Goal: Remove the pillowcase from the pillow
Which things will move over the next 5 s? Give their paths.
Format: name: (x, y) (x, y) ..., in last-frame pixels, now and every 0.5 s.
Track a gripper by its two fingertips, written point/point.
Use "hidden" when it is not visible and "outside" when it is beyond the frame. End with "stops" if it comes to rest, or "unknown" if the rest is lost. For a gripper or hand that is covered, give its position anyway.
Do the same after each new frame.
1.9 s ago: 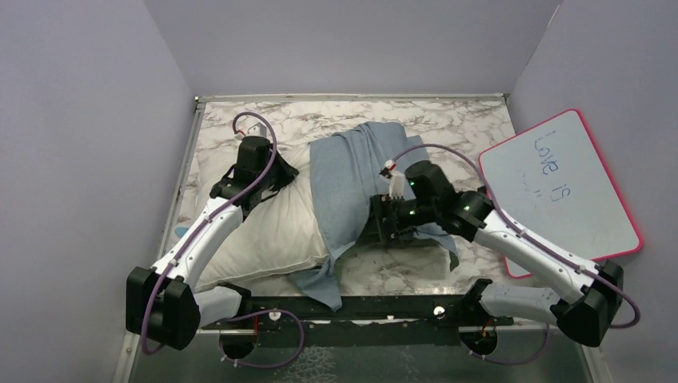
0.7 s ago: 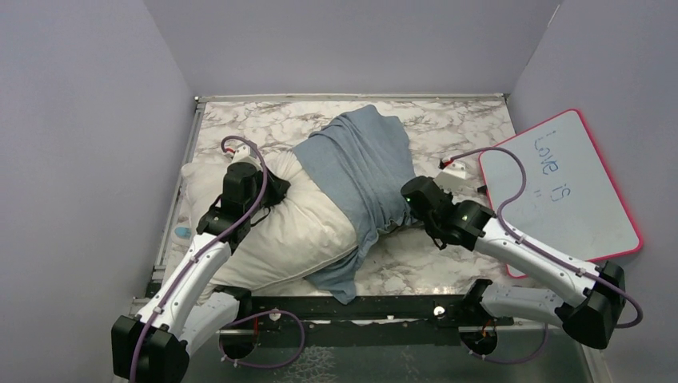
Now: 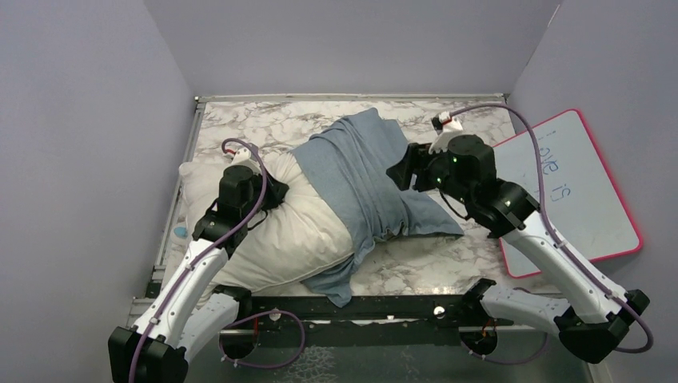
white pillow: (288, 212) (302, 220) (309, 226) (309, 226) (309, 225) (307, 225) (307, 225) (302, 220) (289, 207) (284, 199) (282, 201)
blue-grey pillowcase: (367, 191) (386, 217) (392, 233) (393, 234) (400, 231) (396, 227) (396, 227) (390, 215) (375, 194) (367, 181) (366, 182)
robot's left gripper: (286, 186)/(286, 186) (306, 196)/(306, 196) (307, 202)/(307, 202) (305, 201)/(305, 201) (301, 201)/(301, 201) (295, 200)/(295, 200) (295, 199)/(295, 199) (292, 194)/(292, 194) (276, 164)/(276, 164) (278, 158)/(282, 156) (264, 175)/(290, 165)
robot's right gripper: (388, 169)/(407, 166) (329, 136)/(350, 129) (341, 165)/(362, 156) (348, 172)/(356, 170) (385, 155)/(385, 155) (389, 140)/(419, 137) (388, 172)/(399, 171) (404, 145)/(404, 145) (394, 154)/(419, 155) (386, 212)/(401, 222) (358, 216)/(369, 224)

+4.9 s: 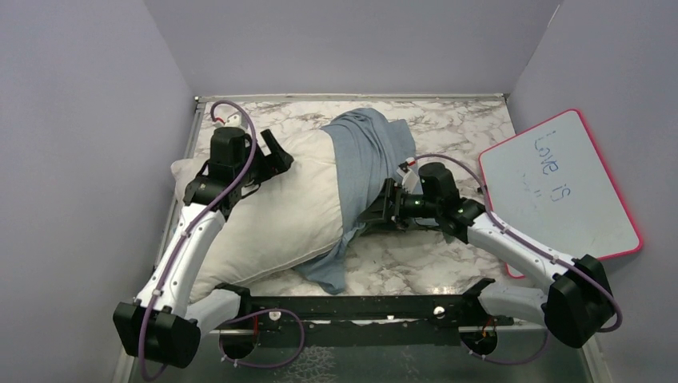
white pillow: (282, 201) (280, 200) (272, 192) (270, 190) (268, 186) (266, 182) (275, 180) (275, 182) (278, 184) (278, 188) (279, 191)
blue-grey pillowcase: (367, 182) (365, 181) (354, 169) (352, 166) (353, 165) (354, 162) (376, 164) (373, 165) (372, 159) (376, 167) (381, 176)
robot's left gripper: (267, 168)/(291, 158) (277, 202)/(300, 195) (294, 225)/(316, 222) (297, 188)/(327, 206) (300, 208)/(318, 237) (297, 219)/(297, 219) (291, 208)/(291, 208) (292, 205)/(292, 205) (300, 201)/(300, 201) (295, 197)/(295, 197) (291, 198)/(291, 198)
robot's right gripper: (359, 218)/(371, 226) (357, 209)/(358, 211) (344, 183)/(344, 183) (345, 183)/(345, 183) (347, 186)/(347, 186) (350, 187)/(350, 187) (405, 166)/(405, 166) (378, 189)/(393, 189) (347, 203)/(367, 203) (377, 180)/(378, 180) (380, 187)/(400, 185)

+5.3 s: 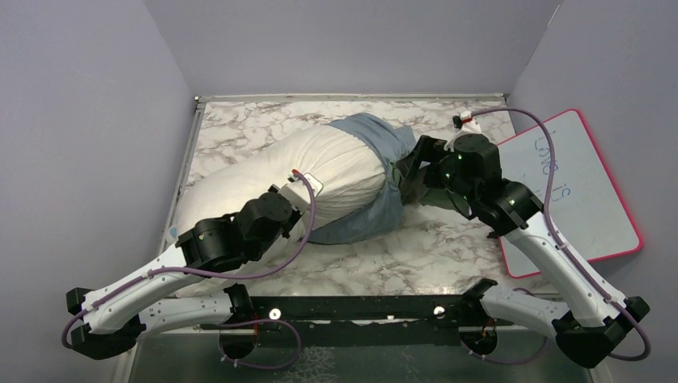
white pillow: (280, 194) (282, 199) (284, 205) (286, 211) (278, 223) (274, 227) (273, 226) (273, 226) (276, 226) (284, 225) (286, 223)
blue-grey pillowcase: (383, 182) (390, 187) (397, 193) (404, 199) (394, 219) (387, 225) (386, 224) (386, 224) (395, 218) (414, 202) (417, 195)
robot's left gripper: (293, 201)/(293, 201) (296, 206)/(296, 206) (289, 209)/(289, 209) (307, 215)/(322, 238) (299, 171)/(334, 187) (290, 195)/(304, 194) stops
robot's right gripper: (399, 162)/(426, 167) (430, 172)/(430, 172) (439, 163)/(454, 170) (385, 152)/(398, 153) (352, 245)/(357, 243) (375, 187)/(395, 185) (421, 208)/(437, 215) (410, 213)/(427, 219) (431, 193)/(431, 193) (499, 118)/(499, 118) (502, 107)/(502, 107)

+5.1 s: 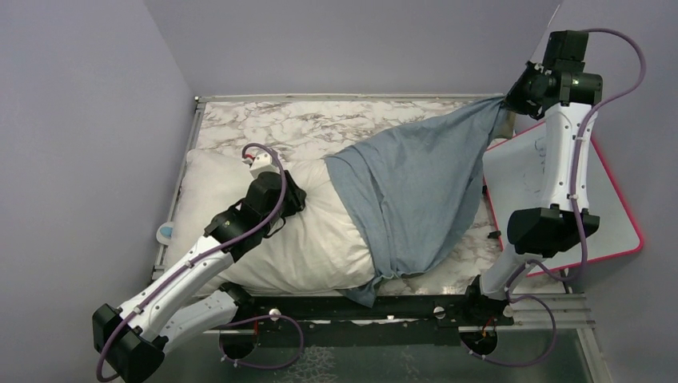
white pillow: (286, 223) (288, 222) (288, 222) (288, 222) (288, 222) (287, 220) (291, 216) (295, 215) (297, 215) (289, 205) (280, 198)
blue-grey pillowcase: (417, 195) (414, 204) (408, 211) (406, 213) (403, 213) (418, 199) (436, 180) (439, 187) (439, 193) (434, 182) (432, 173)
robot's left gripper: (292, 197)/(302, 195) (294, 195)/(304, 192) (297, 191)/(307, 189) (298, 191)/(308, 188) (298, 191)/(308, 189) (297, 191)/(307, 189) (293, 189)/(303, 186) (302, 178)/(324, 179) (376, 207)/(397, 231) (367, 200)/(367, 200) (320, 166)/(320, 166)
robot's right gripper: (505, 104)/(505, 104) (504, 111)/(504, 111) (417, 199)/(420, 200) (403, 195)/(416, 199) (398, 200)/(400, 201) (447, 156)/(447, 156) (475, 128)/(475, 128) (465, 138)/(465, 138) (461, 150)/(461, 150) (470, 137)/(470, 137) (469, 118)/(469, 118)

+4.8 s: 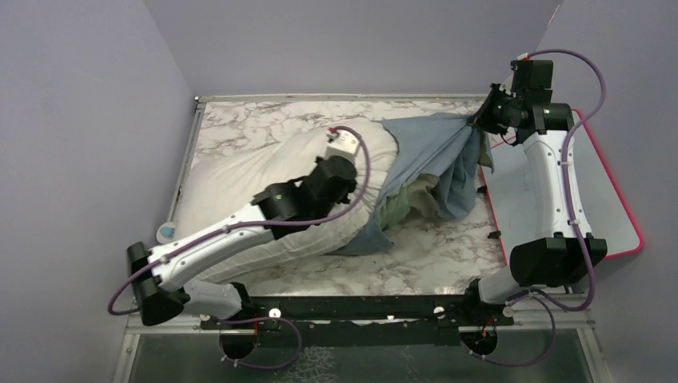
white pillow: (284, 199) (275, 197) (269, 196) (270, 196) (281, 198) (308, 204) (318, 208) (323, 208) (326, 208) (331, 208) (335, 207)
blue-grey pillowcase: (431, 173) (434, 173) (433, 177) (427, 191) (429, 192) (433, 193) (436, 193) stops
robot's left gripper: (343, 177)/(343, 177) (320, 167)/(320, 167) (309, 166)/(309, 166) (326, 169)/(326, 169) (340, 172)/(340, 172) (383, 169)/(383, 169) (340, 146)/(373, 159) (240, 180)/(272, 174) (270, 173)/(288, 170) (272, 160)/(300, 156) (221, 154)/(256, 147)
robot's right gripper: (472, 122)/(472, 122) (473, 116)/(473, 116) (490, 108)/(490, 108) (414, 173)/(423, 175) (422, 173)/(438, 177) (435, 159)/(454, 165) (420, 167)/(444, 174) (398, 201)/(408, 205) (412, 172)/(412, 172) (425, 166)/(452, 173) (424, 142)/(452, 143)

